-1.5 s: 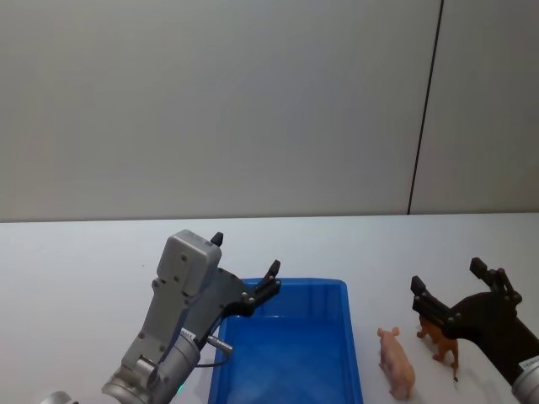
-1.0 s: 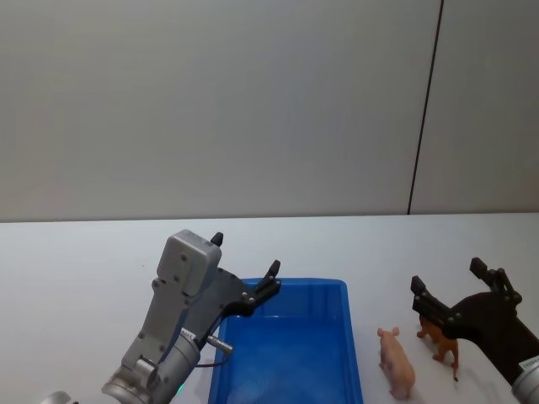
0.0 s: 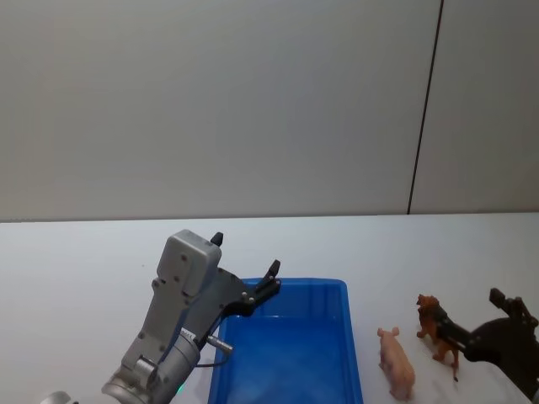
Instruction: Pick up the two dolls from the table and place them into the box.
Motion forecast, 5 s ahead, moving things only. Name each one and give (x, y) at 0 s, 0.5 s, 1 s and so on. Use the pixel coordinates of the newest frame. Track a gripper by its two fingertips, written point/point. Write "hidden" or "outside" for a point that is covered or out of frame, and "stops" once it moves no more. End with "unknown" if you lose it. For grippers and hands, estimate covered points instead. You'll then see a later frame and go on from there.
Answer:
brown toy lion: (437, 330) (437, 330) (437, 330) (436, 328) (429, 314) (406, 277) (352, 262) (303, 293) (292, 336) stops
robot's right gripper: (438, 312)/(491, 295) (435, 328)/(484, 314) (421, 337)/(467, 325) (419, 344)/(446, 338) (423, 331)/(436, 327) (401, 290)/(414, 285) (346, 277)/(358, 271) (293, 299)/(313, 288) (290, 305)/(328, 284) (333, 315)/(378, 292) (364, 343)/(410, 322)

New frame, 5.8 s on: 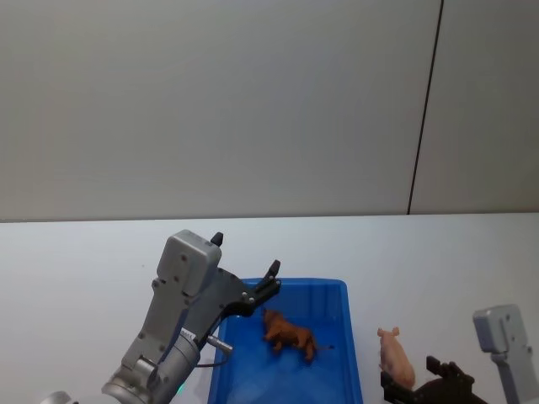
brown toy lion: (290, 334) (290, 334) (290, 334) (290, 334) (290, 334) (275, 340) (264, 343) stops
pink toy pig: (397, 363) (395, 337) (394, 311) (392, 284) (346, 277) (322, 344) (319, 383) stops
robot's left gripper: (219, 235)/(273, 261) (219, 235)/(273, 261) (219, 235)/(273, 261) (219, 235)/(273, 261) (219, 234)/(273, 261) (219, 235)/(273, 261) (219, 235)/(273, 261) (213, 236)/(267, 263) (165, 257)/(221, 283) (137, 291)/(191, 312) (133, 319)/(185, 338)
robot's right gripper: (383, 379)/(427, 363) (389, 384)/(413, 375) (396, 357)/(414, 350) (386, 308)/(404, 300) (342, 295)/(359, 287) (302, 308)/(333, 291) (329, 317)/(372, 295) (360, 327)/(405, 304) (370, 331)/(415, 307) stops

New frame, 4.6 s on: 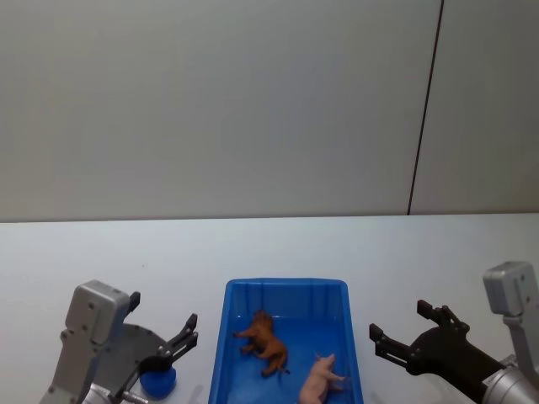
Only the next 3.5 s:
round blue toy: (158, 376) (158, 376) (158, 375) (158, 369) (158, 363) (194, 320) (242, 320) (286, 382)
robot's left gripper: (135, 295)/(190, 316) (132, 323)/(184, 342) (133, 341)/(182, 360) (141, 355)/(184, 373) (150, 352)/(175, 362) (174, 302)/(194, 312) (236, 265)/(264, 284) (264, 252)/(310, 287)

